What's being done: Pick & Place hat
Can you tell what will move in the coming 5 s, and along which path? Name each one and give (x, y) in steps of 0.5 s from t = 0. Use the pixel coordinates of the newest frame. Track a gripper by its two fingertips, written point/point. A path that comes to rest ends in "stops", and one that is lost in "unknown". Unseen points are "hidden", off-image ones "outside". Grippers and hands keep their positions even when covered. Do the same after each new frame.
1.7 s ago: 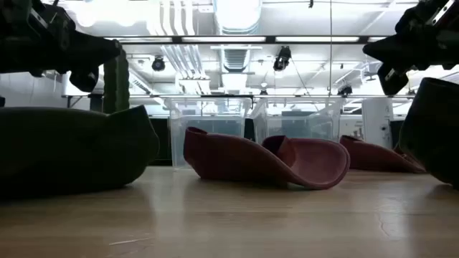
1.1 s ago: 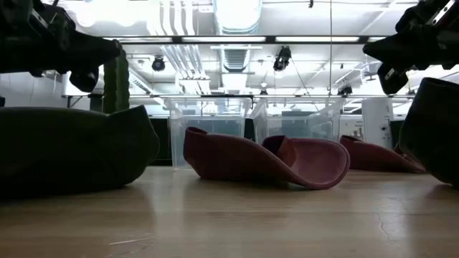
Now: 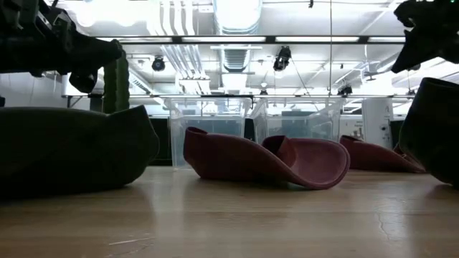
maroon visor hat: (384, 155) (384, 155) (384, 155) (384, 155) (384, 155) (384, 155) (384, 155) (384, 155) (384, 155) (386, 156) (392, 151)
robot's right gripper: (394, 73)/(394, 73) (414, 77)/(418, 79) (416, 83)/(433, 88) (421, 91)/(443, 93) (421, 98)/(445, 98) (409, 109)/(430, 107) (415, 128)/(437, 128) (412, 146)/(434, 147) (408, 158)/(429, 157) (417, 159)/(421, 158) (427, 138)/(428, 137)

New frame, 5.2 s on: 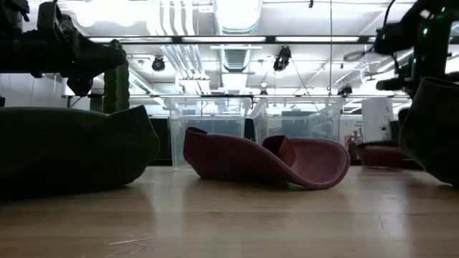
maroon visor hat: (395, 147) (388, 85) (346, 57) (309, 65) (292, 86) (289, 98) (290, 107) (292, 118) (294, 133) (296, 147) (296, 149)
robot's right gripper: (422, 119)/(422, 119) (405, 68)/(406, 68) (365, 47)/(366, 47) (329, 59)/(329, 59) (310, 80)/(311, 80) (307, 91)/(307, 91) (310, 94)/(311, 94) (306, 102)/(311, 105) (300, 94)/(308, 99) (309, 95)/(318, 99) (305, 77)/(312, 81)

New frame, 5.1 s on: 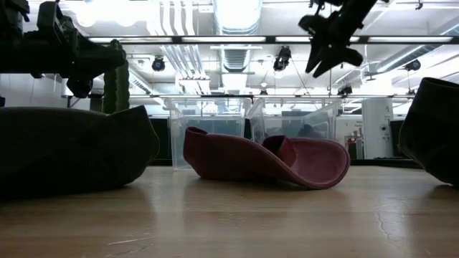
maroon visor hat: (265, 159) (265, 159) (265, 159) (265, 159) (265, 159) (265, 159) (265, 159) (262, 158) (256, 155) (255, 158) (255, 159)
robot's left gripper: (124, 68)/(123, 64) (124, 68)/(123, 63) (124, 68)/(123, 63) (124, 70)/(124, 65) (124, 73)/(123, 68) (123, 81)/(123, 76) (122, 84)/(122, 80) stops
robot's right gripper: (307, 73)/(313, 77) (326, 42)/(330, 48) (325, 16)/(325, 26) (326, 16)/(325, 26) (332, 14)/(330, 26) (334, 59)/(334, 67) (334, 91)/(337, 104) (325, 107)/(333, 126) (303, 132)/(316, 147) (312, 121)/(325, 136) (305, 145)/(318, 157)

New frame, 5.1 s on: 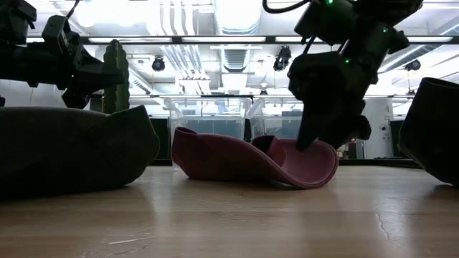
maroon visor hat: (255, 159) (255, 159) (263, 140) (282, 58) (288, 7) (295, 26) (299, 50) (296, 67) (293, 84) (291, 99) (292, 104)
robot's right gripper: (299, 147)/(312, 159) (294, 160)/(302, 168) (299, 149)/(299, 149) (333, 47)/(333, 48) (319, 8)/(320, 8) (320, 24)/(320, 25) (322, 51)/(322, 51) (311, 74)/(311, 75) (309, 85)/(309, 85) (306, 91)/(306, 92) (307, 92)/(310, 94)

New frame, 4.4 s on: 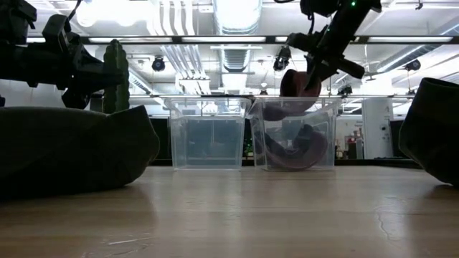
maroon visor hat: (290, 98) (292, 103) (293, 107) (293, 117) (293, 135) stops
robot's left gripper: (122, 86)/(122, 82) (122, 86)/(122, 82) (122, 86)/(122, 82) (122, 86)/(122, 82) (122, 87)/(122, 82) (123, 66)/(123, 61) (122, 51)/(123, 46) (74, 77)/(78, 75) (42, 107)/(47, 108) (30, 118)/(35, 120) (32, 119)/(36, 121)
robot's right gripper: (305, 91)/(305, 91) (307, 92)/(310, 93) (305, 87)/(312, 90) (307, 79)/(313, 82) (311, 77)/(315, 78) (315, 70)/(318, 71) (328, 47)/(331, 50) (334, 34)/(337, 37) (334, 30)/(337, 35) stops

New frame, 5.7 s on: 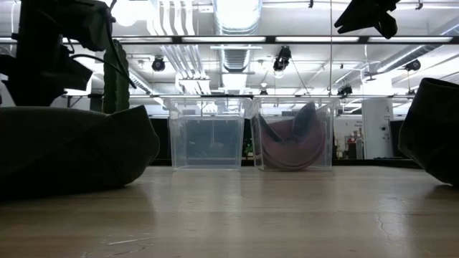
robot's left gripper: (29, 119)/(34, 121) (31, 120)/(45, 124) (32, 124)/(47, 128) (7, 124)/(31, 128) (98, 124)/(118, 118) (80, 143)/(100, 142) (86, 163)/(106, 163) (109, 155)/(130, 151) (92, 104)/(111, 101) (34, 101)/(55, 106) (23, 121)/(46, 125)

